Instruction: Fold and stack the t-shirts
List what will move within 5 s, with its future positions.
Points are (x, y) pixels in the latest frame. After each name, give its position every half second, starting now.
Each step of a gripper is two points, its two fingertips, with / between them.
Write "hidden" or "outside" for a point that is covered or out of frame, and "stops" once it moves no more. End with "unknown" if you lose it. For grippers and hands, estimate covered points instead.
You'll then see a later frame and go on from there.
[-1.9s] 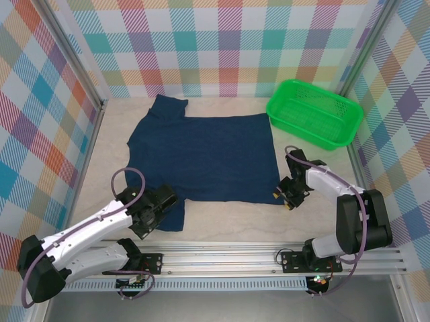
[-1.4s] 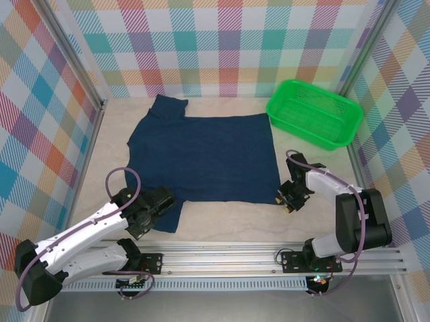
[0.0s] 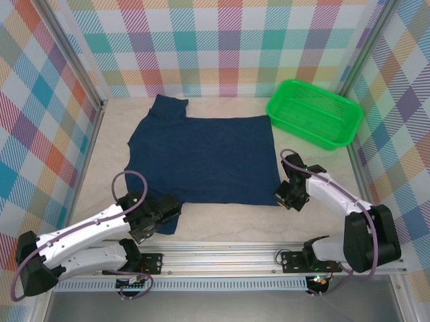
navy blue t-shirt: (200, 162) (204, 168) (206, 164) (205, 158) (205, 156) stops
robot's left gripper: (146, 227)/(146, 227) (152, 223)/(152, 223) (151, 181)/(151, 181) (152, 152)/(152, 152) (147, 145)/(148, 145) (145, 141)/(145, 141) (147, 138)/(147, 138) (141, 140)/(141, 140) (143, 140)/(143, 140) (137, 153)/(150, 145) (129, 190)/(137, 180)
robot's right gripper: (282, 204)/(282, 204) (289, 215)/(289, 215) (285, 197)/(285, 197) (285, 185)/(285, 185) (284, 175)/(284, 175) (283, 170)/(283, 170) (283, 170)/(283, 170) (283, 166)/(283, 166) (282, 165)/(282, 165) (282, 161)/(289, 166) (277, 187)/(284, 194)

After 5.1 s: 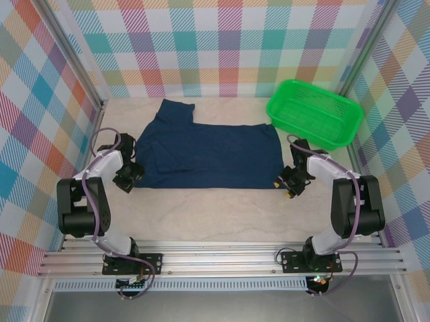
navy blue t-shirt: (205, 152) (205, 152) (205, 157) (205, 166) (206, 176) (206, 180) stops
robot's left gripper: (130, 189)/(137, 180) (130, 183)/(131, 182) (127, 187)/(127, 187) (126, 209)/(126, 209) (120, 207)/(125, 198) (153, 206)/(158, 200) (158, 204)/(160, 202) (165, 188)/(165, 188) (181, 174)/(181, 174) (193, 169)/(193, 169) (174, 169)/(185, 167)
robot's right gripper: (278, 186)/(285, 193) (281, 188)/(282, 190) (282, 187)/(282, 187) (289, 210)/(289, 210) (289, 206)/(298, 215) (261, 181)/(270, 187) (256, 179)/(264, 184) (257, 179)/(263, 184) (257, 179)/(263, 184) (257, 180)/(264, 185) (262, 184)/(269, 189)

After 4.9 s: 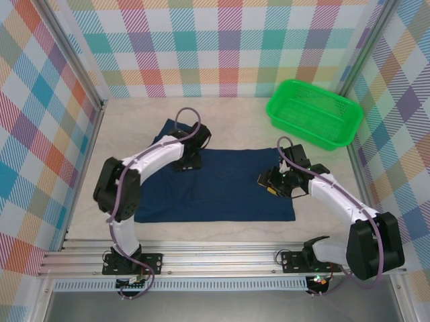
navy blue t-shirt: (206, 180) (206, 180) (205, 180) (205, 180) (205, 180) (201, 185) (198, 191) stops
robot's left gripper: (180, 167)/(192, 166) (140, 212)/(142, 210) (133, 209)/(133, 208) (135, 194)/(139, 190) (155, 190)/(157, 188) (145, 200)/(148, 197) (142, 202)/(146, 199) (143, 175)/(149, 170) (149, 136)/(155, 131) (160, 126)/(167, 122) (164, 128)/(168, 126)
robot's right gripper: (260, 183)/(268, 188) (274, 194)/(279, 198) (280, 202)/(285, 206) (282, 191)/(287, 196) (272, 182)/(277, 187) (270, 195)/(276, 199) (272, 201)/(279, 206) (270, 179)/(277, 184) (271, 161)/(279, 166) (270, 157)/(279, 162) (270, 157)/(279, 163)

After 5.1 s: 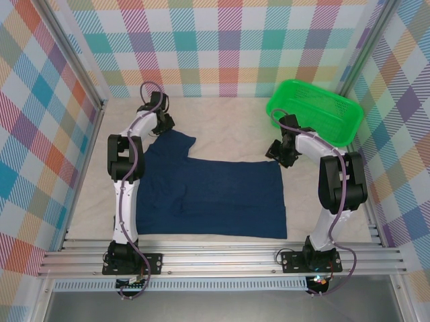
navy blue t-shirt: (198, 191) (198, 191) (199, 185) (200, 179) (200, 175) (201, 178) (202, 188) (202, 191) stops
robot's left gripper: (164, 129)/(167, 127) (167, 128)/(167, 128) (168, 125)/(168, 125) (167, 111)/(167, 111) (168, 104)/(168, 104) (151, 124)/(152, 124) (134, 154)/(134, 154) (121, 174)/(121, 174) (119, 189)/(119, 188) (117, 191)/(117, 191) (119, 199)/(119, 199)
robot's right gripper: (271, 157)/(280, 163) (275, 157)/(284, 163) (276, 159)/(281, 162) (279, 154)/(279, 154) (278, 148)/(278, 148) (279, 155)/(279, 155) (284, 172)/(284, 172) (286, 184)/(286, 184) (286, 187)/(286, 187) (287, 189)/(287, 189) (287, 192)/(287, 192)

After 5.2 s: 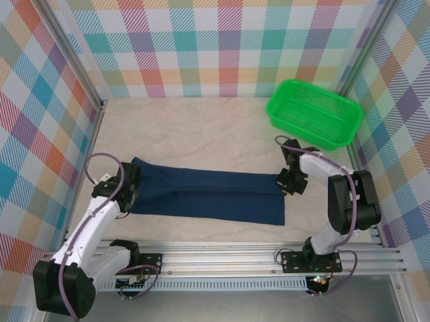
robot's left gripper: (118, 201)/(118, 201) (120, 208)/(121, 207) (114, 176)/(123, 167) (131, 158)/(136, 155) (129, 159)/(129, 159) (128, 153)/(128, 153) (123, 158)/(128, 153) (135, 175)/(137, 173) (135, 185)/(139, 182) (137, 181)/(139, 180) (136, 178)/(136, 178)
robot's right gripper: (287, 192)/(287, 192) (285, 192)/(289, 194) (280, 178)/(284, 181) (272, 175)/(277, 178) (276, 174)/(278, 176) (276, 173)/(278, 174) (272, 165)/(279, 169) (262, 174)/(269, 178) stops

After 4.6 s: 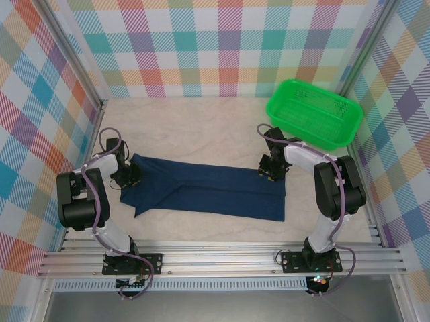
robot's left gripper: (137, 181)/(138, 181) (135, 177)/(135, 177) (135, 173)/(135, 173) (135, 164)/(135, 164) (135, 164)/(135, 164) (139, 165)/(146, 162) (153, 171)/(157, 169) (152, 176)/(157, 174) (152, 175)/(155, 174) (158, 181)/(158, 181) (160, 203)/(160, 203)

